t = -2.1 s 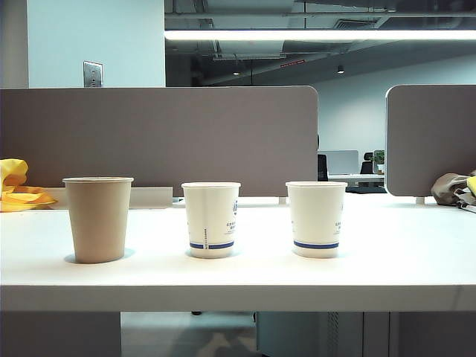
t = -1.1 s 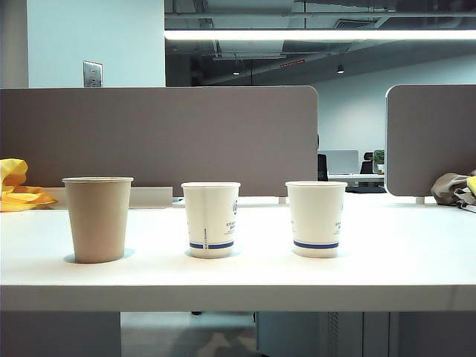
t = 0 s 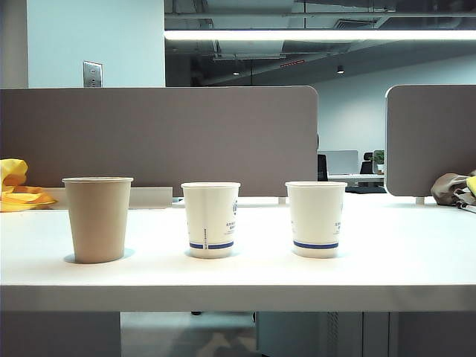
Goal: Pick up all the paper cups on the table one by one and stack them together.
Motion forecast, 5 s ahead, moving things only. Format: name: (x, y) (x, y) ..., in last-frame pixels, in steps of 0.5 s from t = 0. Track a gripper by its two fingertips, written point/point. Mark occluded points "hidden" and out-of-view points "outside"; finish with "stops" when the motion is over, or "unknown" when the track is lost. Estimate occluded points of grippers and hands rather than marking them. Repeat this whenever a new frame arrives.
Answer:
white paper cup with blue stripe: (317, 219) (317, 219) (317, 219) (317, 219) (317, 219) (317, 219) (316, 216) (289, 188) (220, 124) (218, 171) (232, 203)
white paper cup with blue stripe: (211, 219) (211, 219) (211, 219) (211, 219) (211, 219) (211, 219) (211, 219) (211, 219) (211, 219) (218, 219) (232, 219)
robot's left gripper: outside outside outside (78, 78)/(82, 74) (74, 127)/(89, 116) (66, 145)/(82, 136) (86, 139)/(100, 127) (100, 127)/(112, 113) (105, 122)/(117, 107) (107, 120)/(119, 105) (97, 130)/(110, 116)
robot's right gripper: outside outside (379, 9)/(380, 10) (344, 86)/(346, 87) (334, 166)/(347, 172) (342, 179)/(355, 184) (334, 198)/(348, 203) (327, 179)/(328, 180) (236, 119)/(238, 120) (240, 162)/(242, 162) (245, 177)/(259, 180)

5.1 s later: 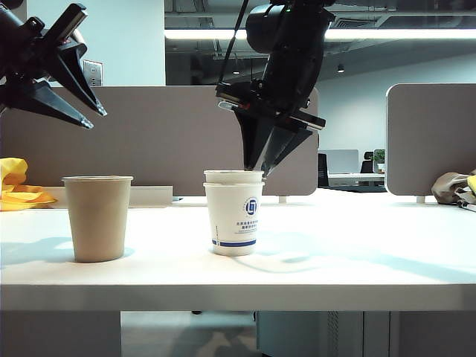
brown paper cup: (98, 219) (98, 219) (98, 219) (98, 219) (96, 219) (93, 215) (116, 180) (182, 106) (212, 89) (227, 97) (242, 87)
robot's left gripper: (95, 131)/(108, 118) (71, 149)/(86, 139) (64, 148)/(80, 138) (46, 119)/(62, 107) (43, 121)/(59, 110) (41, 122)/(57, 110) (41, 121)/(57, 109) (55, 111)/(69, 98) (59, 106)/(73, 92) stops
robot's right gripper: (244, 177)/(259, 179) (209, 71)/(225, 81) (122, 112)/(142, 123) (122, 161)/(142, 170) (112, 172)/(131, 182) (103, 197)/(123, 207) (120, 187)/(122, 187) (200, 102)/(202, 102) (227, 74)/(229, 75) (253, 89)/(254, 89) (268, 71)/(269, 71)

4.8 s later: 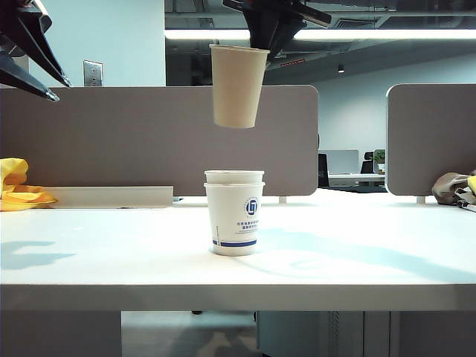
brown paper cup: (237, 86) (250, 89) (237, 134) (236, 173) (239, 196) stops
robot's left gripper: (60, 103)/(74, 89) (60, 103)/(74, 89) (60, 104)/(74, 90) (66, 98)/(78, 82) (72, 89)/(83, 72) (75, 71)/(76, 70) outside outside outside outside outside
robot's right gripper: (255, 75)/(257, 76) (268, 80)/(269, 80) (252, 129)/(253, 129) (239, 153)/(257, 156) (242, 163)/(266, 166) (297, 30)/(298, 31) outside outside outside outside outside

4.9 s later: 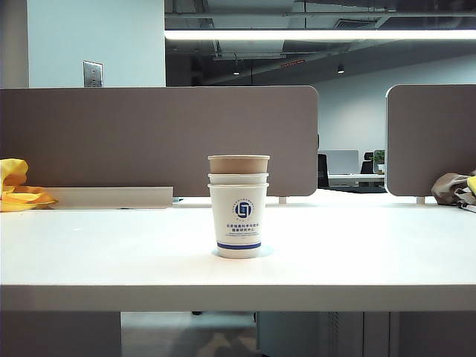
robot's right gripper: outside outside outside (417, 58)/(427, 58) (419, 67)/(421, 67) (419, 71)/(420, 71) (448, 39)/(450, 40) outside outside outside outside

